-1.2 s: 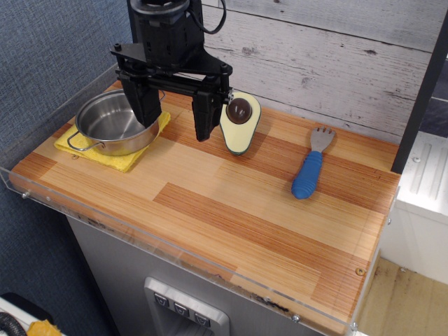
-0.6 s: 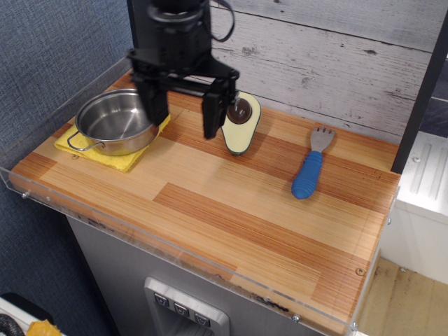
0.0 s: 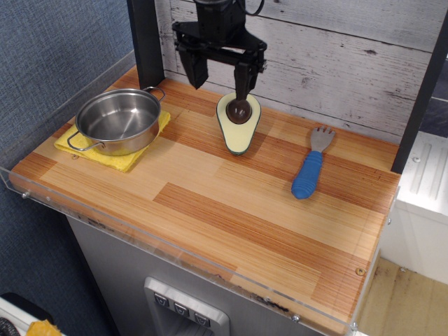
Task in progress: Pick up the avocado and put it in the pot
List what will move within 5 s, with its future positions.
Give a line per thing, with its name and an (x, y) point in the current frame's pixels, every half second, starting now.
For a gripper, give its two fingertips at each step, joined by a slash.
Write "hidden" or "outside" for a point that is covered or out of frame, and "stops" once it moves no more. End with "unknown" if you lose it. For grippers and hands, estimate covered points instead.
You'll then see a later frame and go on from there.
toy avocado half: (239, 122) (239, 122) (238, 122) (242, 123) (249, 123) (246, 107) (188, 91) (135, 93) (107, 96) (103, 101) (108, 110)
black robot gripper: (197, 87)/(242, 99) (201, 104)/(246, 116) (207, 125)/(250, 137) (216, 142)/(253, 154) (222, 147)/(249, 155) (217, 138)/(237, 143) (159, 125)/(179, 129) (105, 128)/(127, 132) (77, 131)/(98, 135) (77, 131)/(100, 135) (85, 120)/(123, 130)

